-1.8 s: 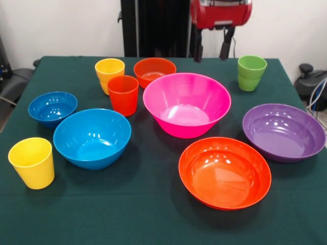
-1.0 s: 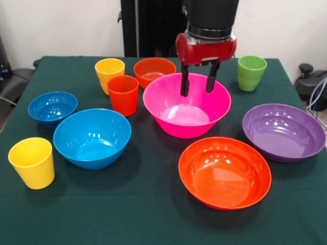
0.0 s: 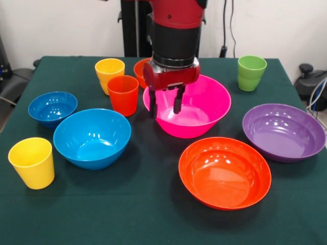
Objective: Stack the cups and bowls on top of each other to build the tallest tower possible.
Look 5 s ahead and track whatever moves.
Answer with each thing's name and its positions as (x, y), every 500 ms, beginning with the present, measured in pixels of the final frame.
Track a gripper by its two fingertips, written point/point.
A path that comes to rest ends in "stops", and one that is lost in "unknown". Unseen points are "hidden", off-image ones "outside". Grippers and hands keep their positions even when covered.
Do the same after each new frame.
large pink bowl: (187, 105) (187, 105) (187, 105) (187, 105) (187, 105) (187, 105) (187, 105) (187, 105) (187, 105) (190, 103) (197, 100)
robot gripper: (153, 118)/(176, 113) (146, 123)/(170, 117) (139, 120)/(162, 112) (140, 114)/(162, 105) (147, 114)/(169, 105) (151, 116)/(172, 105) (152, 116)/(173, 105) (150, 119)/(170, 108) (148, 123)/(167, 112) (153, 126)/(172, 115) (162, 123)/(175, 114)

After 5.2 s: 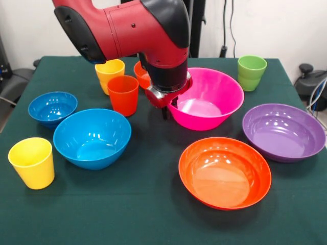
large pink bowl: (201, 99) (201, 97) (199, 94) (175, 77) (170, 53) (203, 54) (254, 55) (260, 51) (252, 47) (275, 31) (302, 13)
robot gripper: (166, 119)/(175, 112) (167, 116)/(175, 110) (165, 109)/(172, 104) (139, 86)/(146, 82) (142, 58)/(147, 56) (202, 45)/(201, 44) (287, 30)/(282, 30) (291, 20)/(285, 20) (273, 16)/(268, 16) outside outside

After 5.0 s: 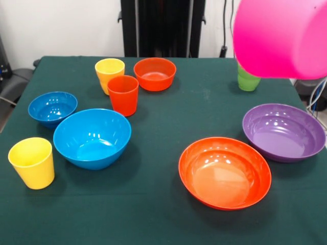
large pink bowl: (301, 14) (312, 4) (305, 0) (288, 1) (274, 7) (265, 15) (254, 25) (246, 32) (234, 37) (223, 37) (219, 41)
robot gripper: outside outside outside outside outside outside outside outside (244, 2)/(239, 5) (232, 2)/(228, 5) (228, 7)/(224, 11)

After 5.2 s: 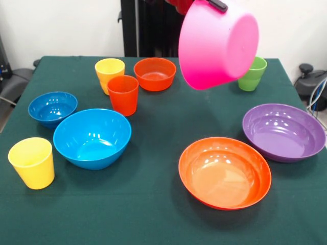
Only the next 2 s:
large pink bowl: (217, 42) (213, 47) (210, 47) (212, 41) (214, 37)
robot gripper: (226, 10)/(222, 13) (221, 17)/(217, 21) (216, 18)/(212, 22) (215, 10)/(212, 14) (216, 4)/(212, 8)

